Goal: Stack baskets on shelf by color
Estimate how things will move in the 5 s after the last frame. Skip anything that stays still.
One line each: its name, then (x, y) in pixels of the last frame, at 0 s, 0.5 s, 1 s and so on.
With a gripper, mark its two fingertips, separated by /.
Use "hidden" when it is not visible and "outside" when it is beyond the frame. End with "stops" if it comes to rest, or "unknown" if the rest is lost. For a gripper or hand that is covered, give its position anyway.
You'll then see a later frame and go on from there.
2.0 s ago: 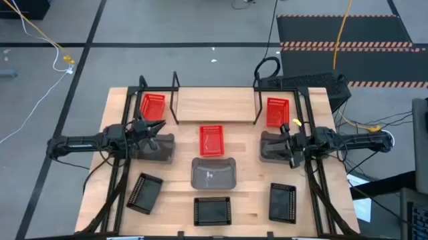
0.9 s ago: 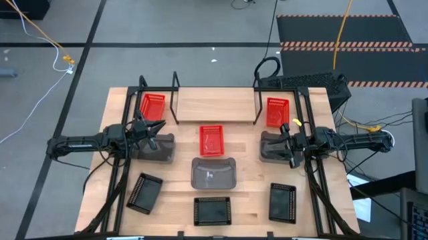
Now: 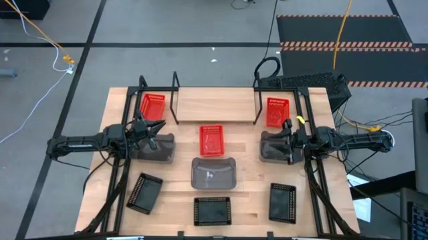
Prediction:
red plastic basket: (278, 112) (278, 112) (278, 112) (278, 112) (278, 112) (278, 112) (278, 112) (279, 112) (280, 111) (283, 103) (283, 69)
robot's left gripper: (165, 121)/(166, 123) (163, 118)/(164, 120) (152, 102)/(153, 103) (164, 108)/(165, 110) (168, 117)/(169, 119) (172, 126)/(172, 127) (170, 121)/(171, 123) stops
robot's right gripper: (269, 143)/(269, 136) (276, 119)/(279, 114) (278, 113)/(283, 108) (274, 110)/(278, 106) (277, 101)/(282, 97) (272, 120)/(275, 115) (275, 123)/(277, 118) (276, 128)/(277, 122) (276, 125)/(278, 120) (280, 120)/(281, 120) (284, 79)/(284, 79)

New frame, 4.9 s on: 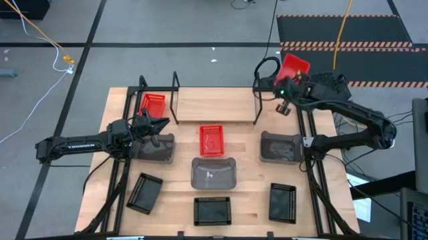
red plastic basket: (292, 71) (251, 62) (239, 92) (242, 98) (242, 98) (240, 99) stops
robot's right gripper: (286, 87)/(286, 86) (250, 80)/(250, 80) (241, 103)/(241, 103) (243, 109)/(243, 109) (243, 110)/(243, 110) (241, 112)/(241, 108) (235, 108)/(236, 104) (215, 150)/(214, 145) (214, 158)/(214, 150) (217, 155)/(217, 151) (217, 155)/(216, 151)

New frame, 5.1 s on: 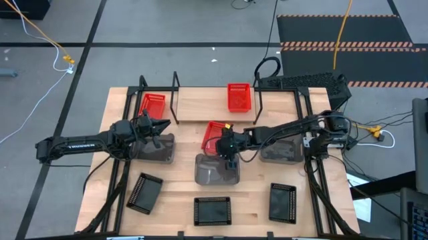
red plastic basket: (217, 138) (215, 137) (217, 136) (221, 136) (226, 136) (229, 136) (225, 136) (227, 123) (238, 94) (239, 95) (239, 100)
robot's right gripper: (216, 153)/(215, 149) (207, 152)/(207, 147) (208, 150)/(209, 146) (216, 149)/(216, 145) (218, 149)/(219, 144) (221, 151)/(221, 146) (224, 149)/(224, 148) (222, 124)/(222, 124) (236, 99)/(236, 99) (237, 105)/(237, 105) (237, 109)/(237, 108)

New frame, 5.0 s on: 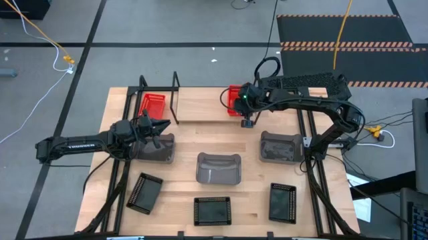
robot's left gripper: (170, 121)/(171, 123) (170, 121)/(171, 123) (170, 121)/(171, 123) (170, 122)/(171, 123) (171, 127)/(171, 129) (167, 120)/(168, 121) (159, 111)/(160, 112) (158, 115)/(160, 116) (158, 113)/(159, 114) (156, 110)/(157, 111) (145, 93)/(147, 95)
robot's right gripper: (237, 109)/(237, 108) (237, 111)/(237, 109) (235, 112)/(236, 104) (214, 105)/(217, 96) (205, 133)/(206, 121) (193, 114)/(195, 105) (169, 123)/(170, 115) (165, 128)/(167, 120) (160, 128)/(161, 120) (153, 120)/(155, 112) (151, 114)/(153, 105)

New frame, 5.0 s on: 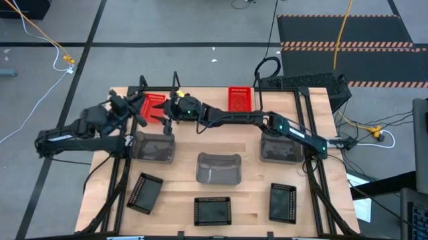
red plastic basket: (152, 108) (152, 108) (152, 108) (152, 108) (152, 108) (152, 108) (150, 107) (148, 106) (145, 88) (158, 80) (196, 87)
robot's left gripper: (145, 93)/(147, 95) (146, 95)/(148, 96) (154, 107)/(155, 108) (161, 112)/(163, 113) (152, 108)/(158, 110) (142, 101)/(148, 102) (137, 107)/(141, 107) (139, 107)/(139, 108) (128, 87)/(128, 87) (147, 78)/(147, 78) (187, 86)/(187, 86)
robot's right gripper: (151, 114)/(153, 105) (153, 114)/(154, 106) (164, 133)/(163, 126) (211, 135)/(211, 128) (243, 118)/(245, 111) (242, 117)/(244, 111) (242, 118)/(244, 111) (242, 118)/(243, 111) (241, 119)/(242, 113) (223, 119)/(225, 112) (208, 124)/(212, 114)

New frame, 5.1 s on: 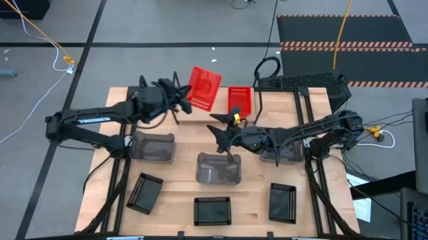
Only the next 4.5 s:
red plastic basket: (203, 89) (217, 92) (219, 93) (228, 91) (237, 89) (238, 94) (239, 99) stops
robot's left gripper: (191, 86)/(191, 86) (204, 89)/(204, 90) (204, 91)/(205, 91) (195, 84)/(200, 87) (179, 88)/(187, 96) (183, 96)/(190, 105) (186, 100)/(193, 111) (186, 101)/(192, 111) (185, 100)/(191, 111) (184, 107)/(190, 117)
robot's right gripper: (208, 125)/(212, 114) (214, 112)/(217, 103) (215, 109)/(216, 106) (218, 111)/(218, 111) (240, 104)/(240, 103) (242, 110)/(242, 110) (243, 111)/(243, 111) (243, 112)/(243, 109) (241, 107)/(242, 100) (236, 120)/(236, 113)

